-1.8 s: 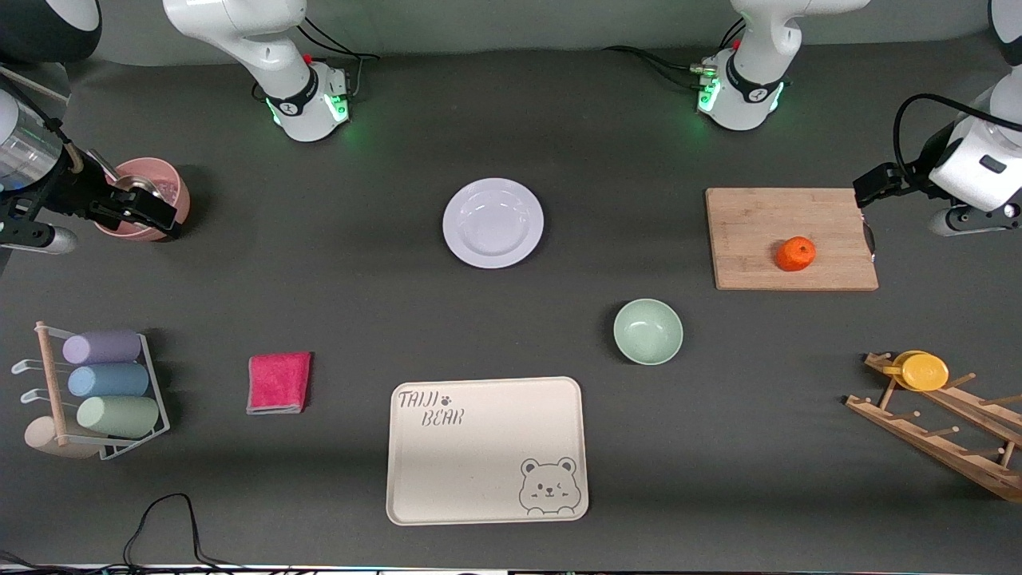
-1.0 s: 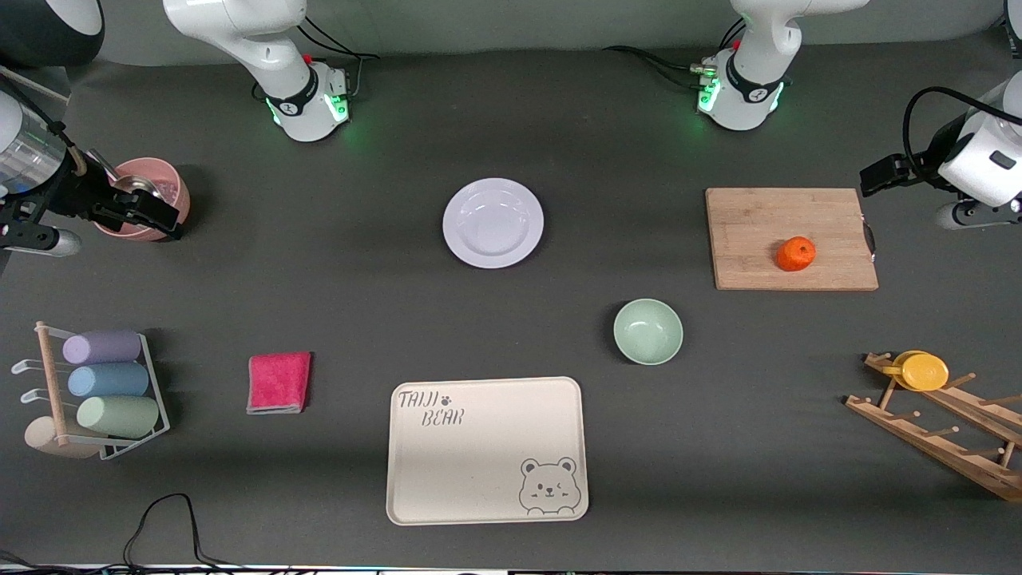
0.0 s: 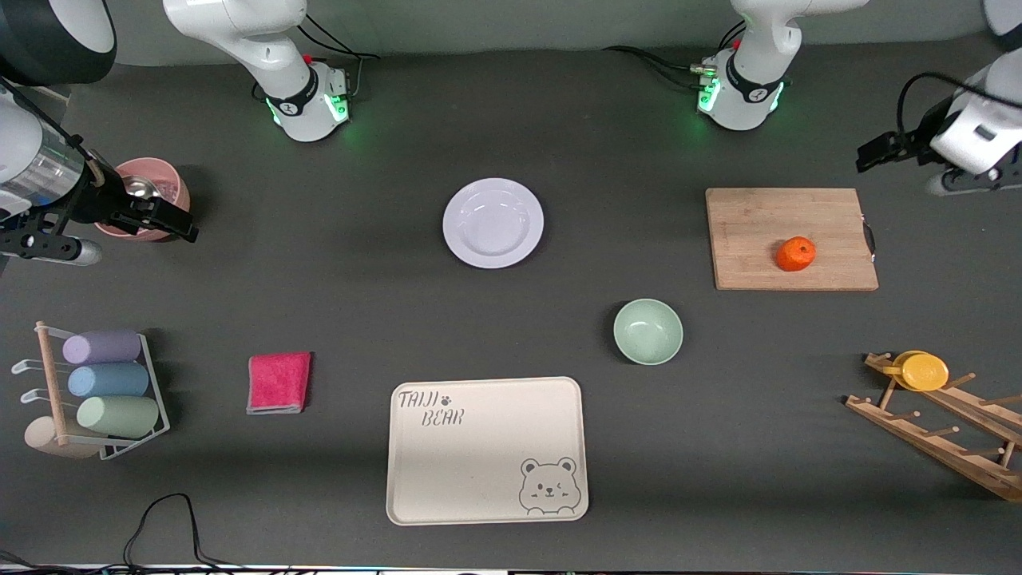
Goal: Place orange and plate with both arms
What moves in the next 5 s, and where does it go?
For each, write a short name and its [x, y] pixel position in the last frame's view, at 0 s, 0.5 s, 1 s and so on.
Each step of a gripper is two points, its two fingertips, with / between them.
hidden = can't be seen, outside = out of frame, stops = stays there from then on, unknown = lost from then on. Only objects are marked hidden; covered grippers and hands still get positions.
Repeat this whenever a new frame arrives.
orange: [795, 254] [795, 254] [795, 254] [795, 254] [795, 254] [812, 247] [866, 213] [889, 176] [758, 183] [599, 183] hidden
robot's left gripper: [860, 169]/[915, 162] [806, 221]/[852, 217] [786, 246]/[829, 242] [777, 254]/[818, 250] [782, 255]/[812, 252] [791, 251]/[822, 249] [849, 212]/[888, 209] [872, 170]/[918, 167] [739, 181]/[781, 176] [581, 183]/[617, 175] [497, 195]/[528, 185]
robot's right gripper: [141, 230]/[194, 237] [166, 237]/[215, 243] [187, 246]/[234, 251] [207, 256]/[251, 257] [216, 257]/[258, 258] [218, 257]/[259, 258] [224, 256]/[265, 257] [234, 255]/[274, 254] [250, 260]/[287, 260] [305, 266]/[341, 262] [334, 266]/[362, 260]

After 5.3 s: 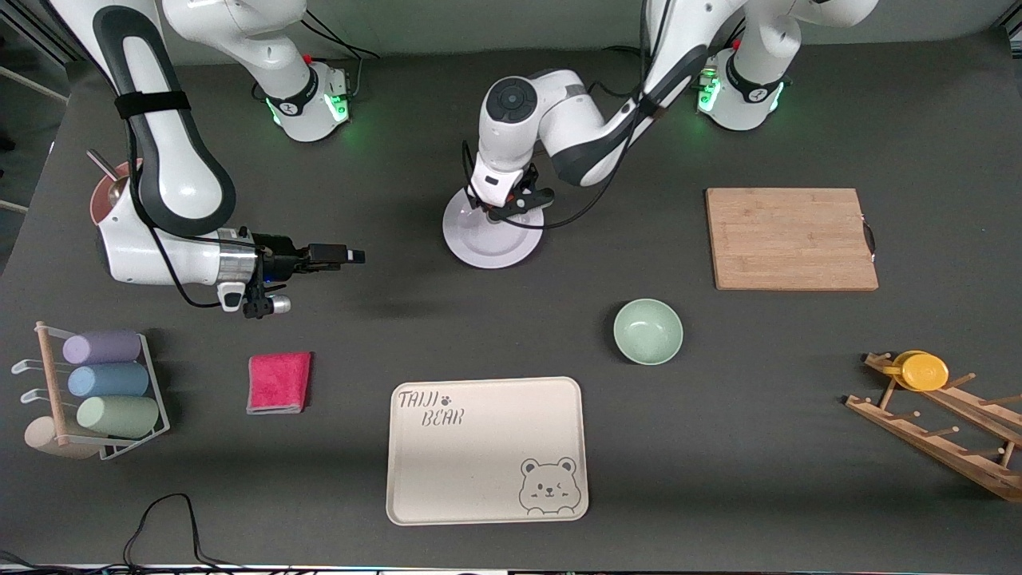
orange: hidden hidden hidden [487, 219] [487, 219] [487, 219] [487, 219] [488, 218] [491, 217] [489, 227] [502, 246]
pale lavender plate: [493, 222] [493, 222] [493, 222] [493, 222] [493, 222] [493, 222] [493, 222] [495, 222] [498, 222] [494, 233] [491, 250]
robot's left gripper: [483, 207]/[511, 197] [478, 214]/[505, 204] [471, 219]/[505, 205] [499, 241]/[536, 224] [589, 256]/[636, 240] [733, 247]/[788, 234] [850, 243]/[909, 236] [876, 214]/[941, 207] [861, 195]/[926, 186] [853, 205]/[917, 196] [853, 208]/[917, 198]
robot's right gripper: [341, 264]/[364, 257] [353, 258]/[371, 252] [369, 259]/[385, 253] [401, 255]/[419, 245] [427, 250]/[447, 238] [433, 243]/[455, 231] [441, 237]/[459, 224] [448, 234]/[461, 223] [457, 230]/[459, 228] [455, 236]/[457, 234] [452, 249]/[453, 248]

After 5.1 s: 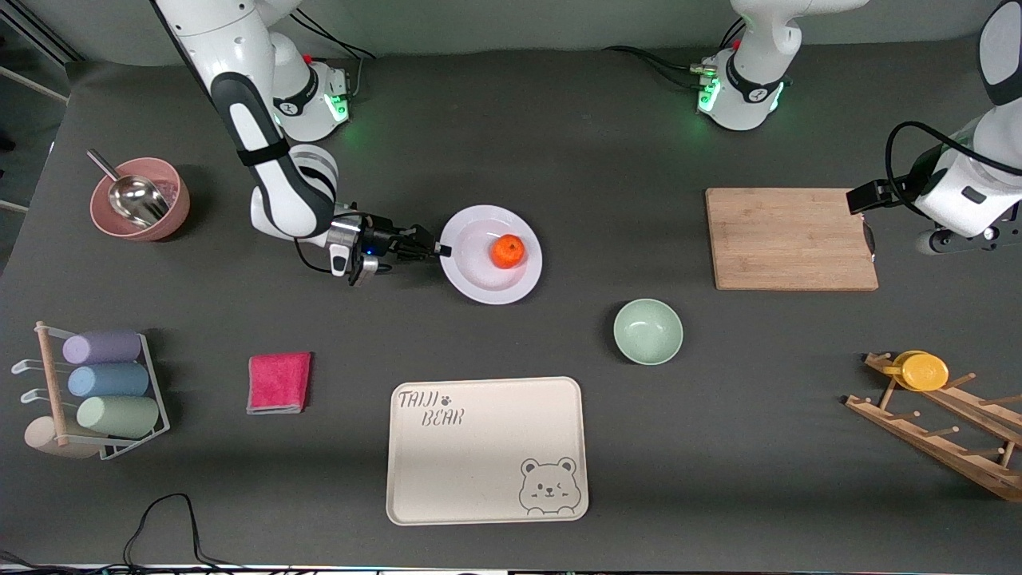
orange: [506, 251] [511, 273] [513, 345] [519, 411] [510, 434] [505, 433] stops
pale lavender plate: [490, 254] [492, 276] [492, 347] [498, 412] [489, 435] stops
robot's right gripper: [451, 253]/[451, 252] [447, 274]/[447, 274] [439, 344]/[440, 344] [447, 409]/[448, 409] [441, 431]/[442, 431] [441, 430]/[442, 430] [435, 431]/[445, 426] [418, 435]/[438, 423] [405, 437]/[427, 427] [353, 395]/[379, 383] [294, 336]/[323, 323]

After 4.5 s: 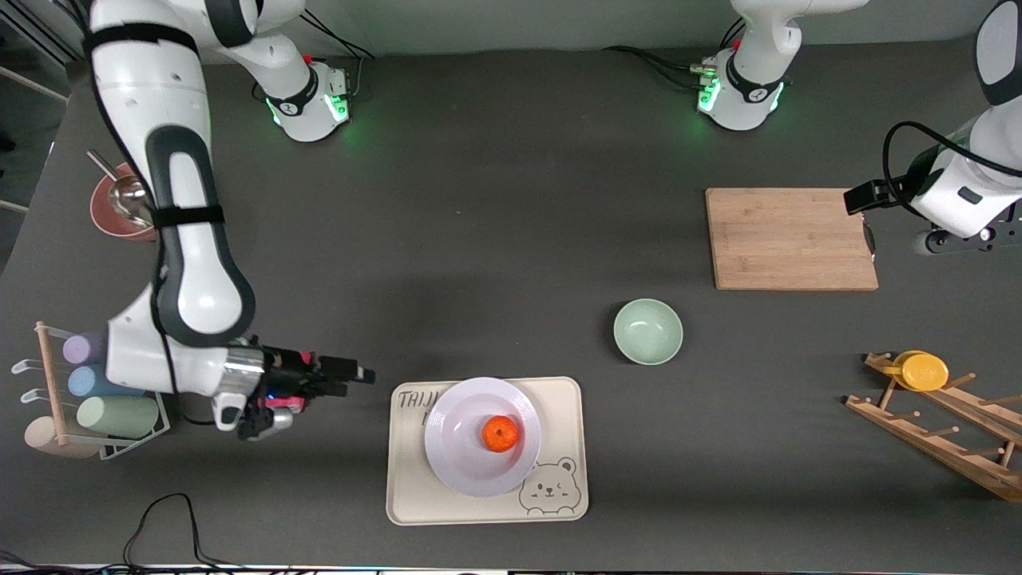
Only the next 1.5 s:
robot's left gripper: [851, 208]/[915, 199] [851, 205]/[914, 196] [862, 206]/[927, 199] [870, 215]/[936, 208]
robot's right gripper: [348, 390]/[374, 378] [290, 334]/[320, 321] [212, 288]/[261, 280] [159, 244]/[215, 246]

